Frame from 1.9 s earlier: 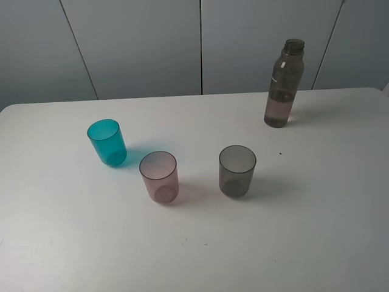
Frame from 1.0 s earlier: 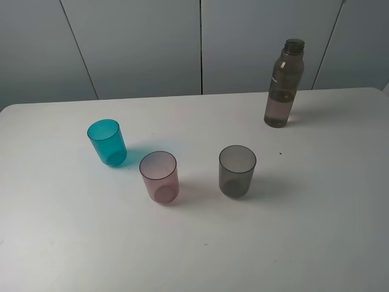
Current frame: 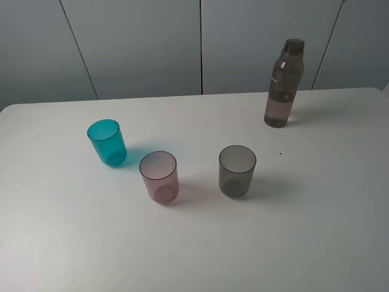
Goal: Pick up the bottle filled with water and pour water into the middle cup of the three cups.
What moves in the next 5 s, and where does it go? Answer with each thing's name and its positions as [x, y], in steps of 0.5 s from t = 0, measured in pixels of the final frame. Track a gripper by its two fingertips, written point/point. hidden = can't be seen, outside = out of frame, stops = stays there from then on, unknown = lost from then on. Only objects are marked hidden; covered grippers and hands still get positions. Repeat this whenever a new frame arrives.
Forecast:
black robot gripper: outside outside outside [316, 77]/[318, 74] [296, 96]/[299, 94] [285, 109]/[295, 103] [277, 110]/[295, 104] [271, 107]/[294, 101] [265, 104]/[294, 98] [258, 101]/[291, 95] [259, 99]/[292, 94]

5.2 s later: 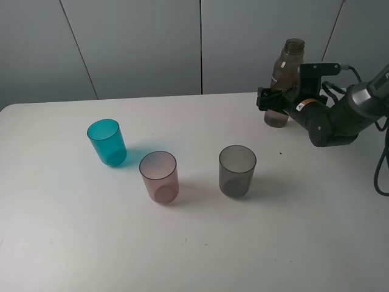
brown translucent bottle: [284, 85] [284, 85] [280, 81] [259, 67] [208, 57] [173, 71] [177, 74] [173, 80] [169, 95] [165, 106] [163, 108]
black robot gripper: [260, 98]/[292, 93] [260, 99]/[291, 94] [256, 99]/[283, 92] [238, 87]/[264, 80] [190, 75]/[212, 64] [159, 92]/[178, 68] [166, 96]/[182, 71] [165, 101]/[178, 70] [164, 110]/[168, 78] [164, 114]/[159, 83] [165, 112]/[155, 83]

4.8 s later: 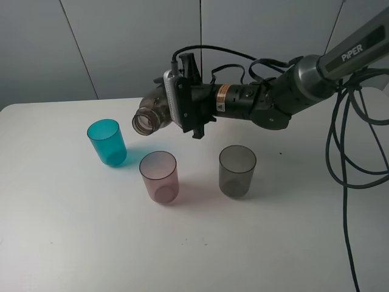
brown translucent bottle: [162, 107] [164, 110] [166, 112] [169, 111] [173, 110] [173, 107] [172, 105] [168, 99] [167, 88] [164, 85] [164, 74]
black robot gripper: [163, 112]/[154, 81] [168, 111]/[155, 85] [174, 107]/[154, 89] [180, 100]/[155, 90] [185, 96]/[157, 90] [185, 93]/[156, 88] [185, 90]/[155, 86] [182, 83]/[151, 78] [179, 72]/[148, 68] [177, 69]/[145, 65] [169, 75]/[155, 61]

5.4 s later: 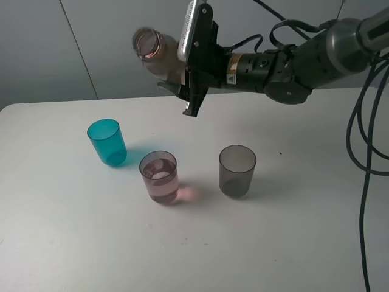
brown translucent bottle: [165, 60] [206, 54] [216, 75] [214, 87] [213, 89] stops
black robot gripper: [158, 85]/[174, 58] [187, 72]/[209, 60] [197, 89]/[219, 81] [195, 99]/[217, 91] [192, 102]/[216, 92] [196, 100]/[220, 89] [215, 100]/[236, 91] outside outside outside outside

